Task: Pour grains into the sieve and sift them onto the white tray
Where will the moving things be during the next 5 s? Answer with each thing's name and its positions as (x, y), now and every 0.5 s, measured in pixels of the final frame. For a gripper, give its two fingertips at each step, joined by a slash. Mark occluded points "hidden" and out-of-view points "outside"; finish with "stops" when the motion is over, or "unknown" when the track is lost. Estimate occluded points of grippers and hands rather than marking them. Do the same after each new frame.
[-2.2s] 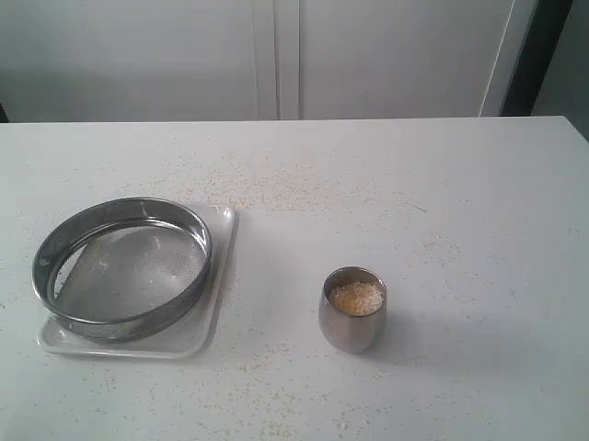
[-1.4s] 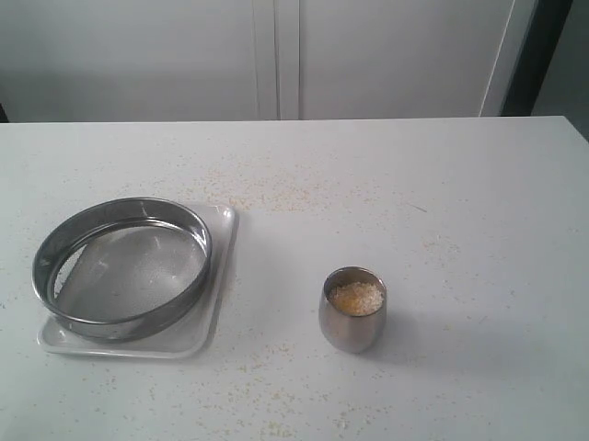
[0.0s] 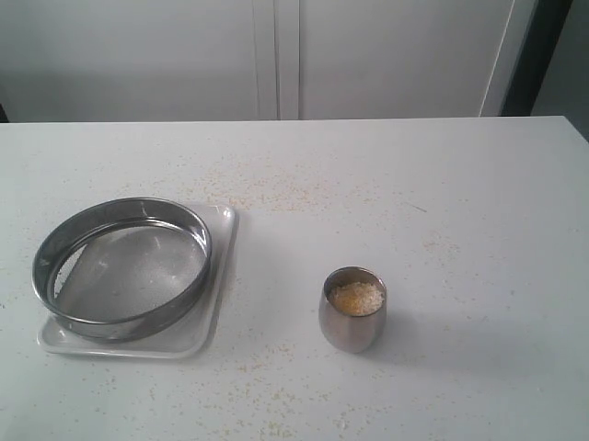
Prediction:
robot's right gripper: outside outside outside outside (502, 269)/(502, 269) (421, 306)/(421, 305) (387, 334)/(440, 289) (369, 348)/(414, 295) (342, 354)/(381, 298) (313, 331)/(350, 271) (316, 340)/(353, 287)

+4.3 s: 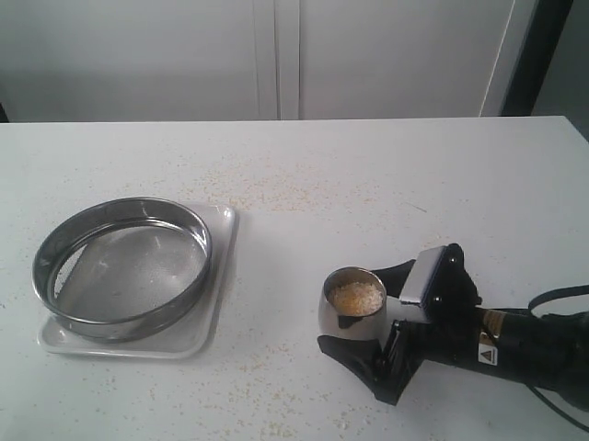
small steel cup: (353, 310) (353, 308) (353, 306) (354, 300) (355, 280) (348, 249) (319, 201) (254, 161) (203, 161) (198, 169) (190, 177)
yellow and white grains: (356, 300) (356, 298) (357, 296) (357, 291) (359, 272) (352, 241) (324, 195) (257, 158) (204, 152) hidden hidden
robot's right gripper: (321, 341)/(357, 280) (315, 328)/(353, 272) (314, 339)/(351, 288) (317, 335)/(347, 293) (318, 332)/(348, 290) (316, 276)/(351, 237) (281, 240)/(318, 201) (224, 193)/(265, 153) (175, 190)/(219, 153) (178, 189)/(218, 147) (185, 211)/(217, 163)

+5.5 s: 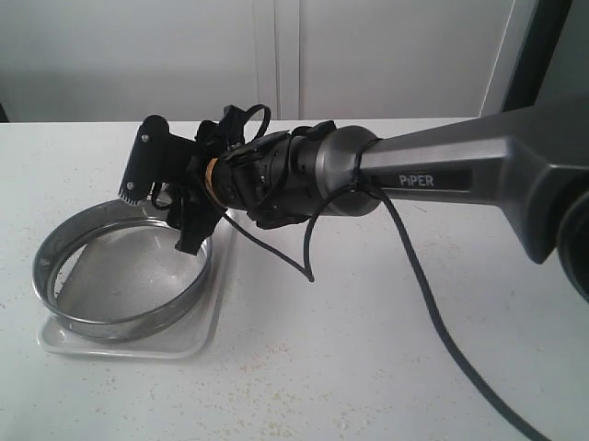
small steel cup: (172, 183) (169, 187) (165, 192) (163, 193) (163, 196) (164, 198) (164, 203) (158, 203) (154, 206) (151, 203) (139, 205)
yellow and white grains: hidden hidden (155, 239) (149, 275) (149, 280) stops
robot's right gripper: (177, 204)/(197, 148) (188, 203)/(195, 144) (189, 215)/(189, 156) (187, 207)/(187, 148) (198, 210)/(191, 153) (200, 209)/(186, 153) (204, 205)/(178, 152) (199, 195)/(164, 146) (195, 194)/(155, 148) (199, 185)/(157, 141) (185, 184)/(137, 142)

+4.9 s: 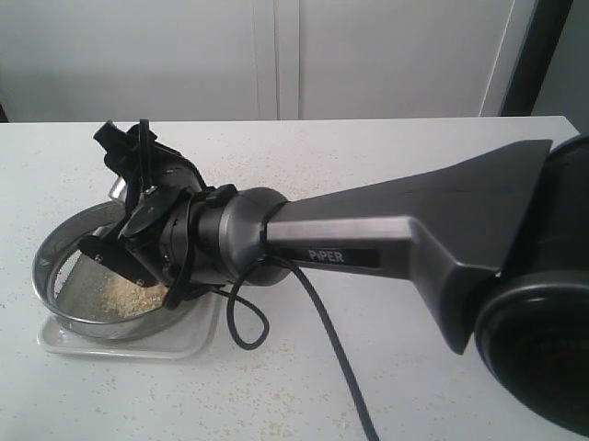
small steel cup: (140, 206) (133, 204) (126, 202) (126, 191) (125, 185) (124, 183) (123, 182) (126, 176) (128, 175) (132, 181) (136, 186)
robot's right gripper: (186, 183)/(137, 141) (188, 170)/(138, 128) (171, 173)/(120, 130) (174, 163)/(123, 119) (173, 156)/(125, 108) (168, 161)/(120, 112) (170, 162)/(123, 114) (177, 158)/(134, 106) (177, 158)/(133, 107) (166, 164)/(155, 102) (169, 219)/(191, 162)

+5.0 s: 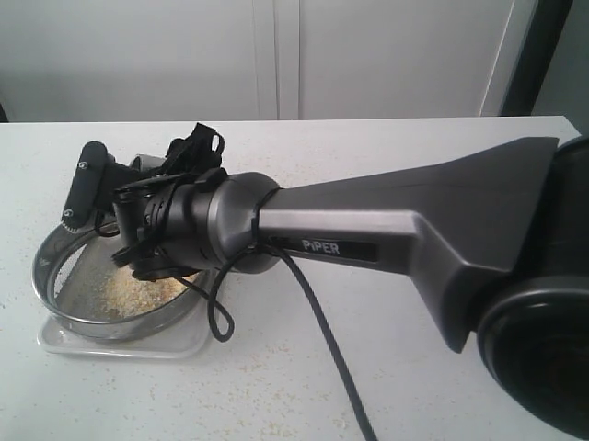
small steel cup: (136, 186) (116, 175) (107, 173) (129, 155) (227, 168) (378, 179) (437, 200) (437, 215) (435, 232) (435, 237) (436, 239)
robot's right gripper: (169, 219)/(191, 162) (105, 211)/(154, 165) (95, 214)/(143, 169) (112, 194)/(164, 155) (182, 200)/(237, 168) (344, 198)/(399, 187) (402, 209)/(460, 207) (401, 219)/(458, 214) (399, 241)/(454, 234) (399, 243)/(454, 235) (391, 239)/(462, 233)

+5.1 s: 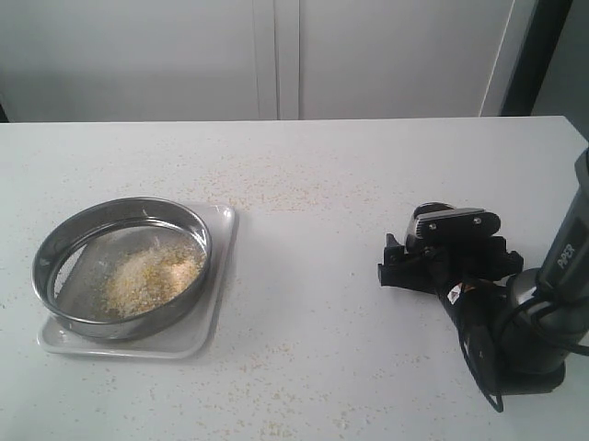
robot's right gripper: (391, 239)/(462, 233) (392, 214)/(465, 208) (398, 161)/(477, 156) (416, 146)/(418, 145) (426, 165)/(426, 165) (457, 188)/(458, 187) (493, 256)/(493, 256) (559, 261)/(559, 261) (566, 255)/(566, 255) outside outside

